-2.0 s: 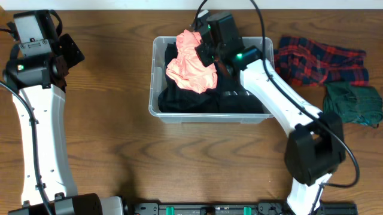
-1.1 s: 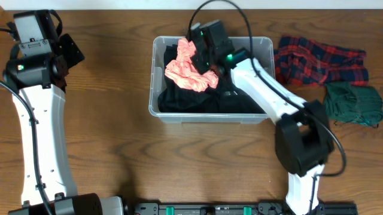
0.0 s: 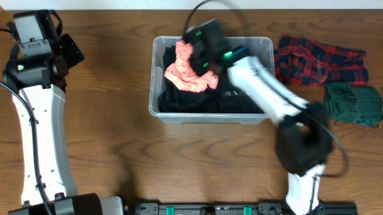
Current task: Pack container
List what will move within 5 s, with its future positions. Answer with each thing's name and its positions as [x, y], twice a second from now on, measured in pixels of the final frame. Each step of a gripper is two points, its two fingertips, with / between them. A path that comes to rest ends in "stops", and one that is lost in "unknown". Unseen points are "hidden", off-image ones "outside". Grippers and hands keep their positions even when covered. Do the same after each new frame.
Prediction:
dark green folded garment: [352, 104] [352, 104] [352, 104] [352, 104] [352, 103] [351, 102] [330, 77] [281, 40] [241, 42] [241, 46] [238, 45]
robot's right gripper: [194, 58]/[196, 56] [320, 50]/[337, 56] [369, 91]/outside [367, 100]/[370, 128] [360, 107]/[361, 124] [361, 114]/[361, 115] [360, 71]/[360, 71] [266, 35]/[266, 35] [253, 42]/[253, 42] [247, 49]/[248, 50] [242, 52]/[242, 52]

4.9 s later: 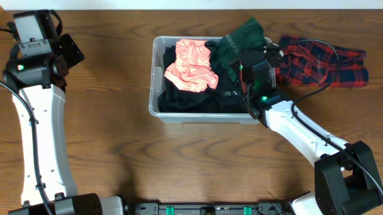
dark green folded garment: [238, 47] [236, 38] [234, 50] [235, 56] [236, 57] [236, 59] [237, 60] stops
robot's right gripper: [243, 52]/[243, 52] [239, 38]/[239, 38] [240, 57]/[240, 57] [239, 64]/[244, 70] [235, 61]/[255, 70] [244, 47]/[244, 47] [236, 63]/[236, 63] [235, 59]/[235, 59] [228, 44]/[228, 44] [217, 64]/[217, 64] [263, 40]/[263, 40]

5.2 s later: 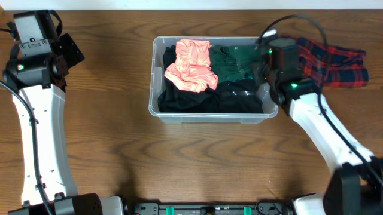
red and navy plaid garment: [319, 63] [319, 63] [319, 63] [319, 63] [319, 63] [319, 63] [317, 61] [315, 61] [329, 56] [309, 38] [254, 27]
robot's right gripper: [260, 61]/[260, 61] [251, 68]/[251, 68] [347, 27]/[348, 27] outside [358, 62]/outside [351, 68]/[374, 77] [344, 68]/[365, 78] [341, 68]/[344, 70] [353, 61]/[354, 61] [352, 12]/[353, 12] [278, 1]/[279, 1]

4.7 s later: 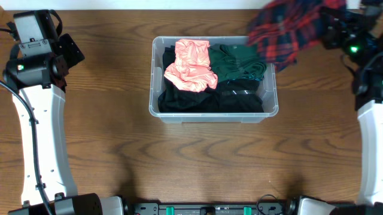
red and navy plaid garment: [290, 29] [229, 26] [197, 35] [173, 45] [179, 59] [185, 64] [193, 75] [196, 79] [205, 81] [213, 83] [213, 83]
robot's right gripper: [318, 8]/[319, 8] [252, 1]/[253, 0] [219, 7]/[220, 7] [193, 17]/[193, 18] [196, 33]/[197, 34] [205, 43]/[206, 44] [224, 61]/[224, 61] [235, 67]/[236, 67] [247, 72]/[250, 72] [238, 67]/[269, 61] [228, 55]/[248, 47]

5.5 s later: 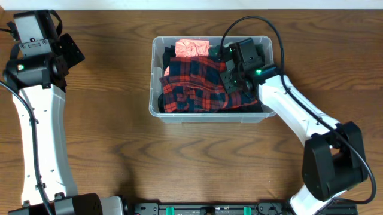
robot's right gripper: [221, 78]/[233, 72] [201, 57]/[213, 50] [184, 79]/[201, 66] [225, 80]/[254, 59] [244, 80]/[280, 55] [272, 124]/[311, 102] [269, 121]/[306, 107] [277, 117]/[314, 110] [279, 118]/[314, 113] [277, 122]/[311, 117] [277, 122]/[311, 117]

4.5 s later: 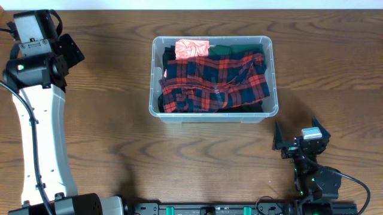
robot's left gripper: [31, 66]/[65, 49] [31, 66]/[65, 49] [31, 66]/[65, 49] [31, 66]/[65, 49] [31, 66]/[65, 48] outside/[39, 69] [27, 134]/[62, 112] [57, 125]/[86, 109] [72, 129]/[99, 114] [81, 134]/[109, 121] [80, 133]/[110, 121]

